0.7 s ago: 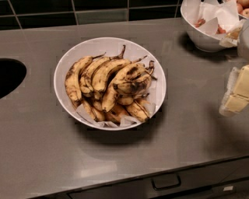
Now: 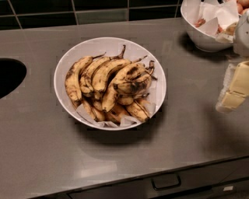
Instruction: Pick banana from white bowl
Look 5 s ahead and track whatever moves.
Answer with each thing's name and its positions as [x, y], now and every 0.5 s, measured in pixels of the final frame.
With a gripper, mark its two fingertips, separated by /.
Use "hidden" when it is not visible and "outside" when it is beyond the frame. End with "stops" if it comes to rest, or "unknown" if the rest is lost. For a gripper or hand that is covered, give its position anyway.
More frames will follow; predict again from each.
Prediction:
robot gripper: [216, 39]/[219, 110] [204, 31]/[209, 103] [192, 23]/[199, 97] [174, 18]/[186, 97] [161, 21]/[177, 100] [152, 24]/[169, 101] [141, 30]/[161, 103] [132, 37]/[153, 103] [126, 44]/[145, 101] [122, 52]/[138, 99] [122, 63]/[134, 96]

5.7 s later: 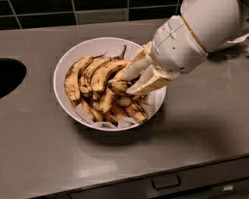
brown-spotted banana: [128, 86] [129, 86] [129, 87] [128, 86] [127, 86] [126, 86] [125, 86] [124, 86] [122, 84] [121, 81] [119, 77]
robot gripper: [123, 78]/[128, 92] [118, 71]/[131, 104] [116, 72]/[129, 104] [116, 77]/[125, 99] [116, 78]/[124, 97] [116, 79]/[123, 95] [116, 79]/[122, 95] [115, 78]/[121, 96] [114, 75]/[120, 93] [114, 70]/[119, 90] [113, 65]/[118, 86]

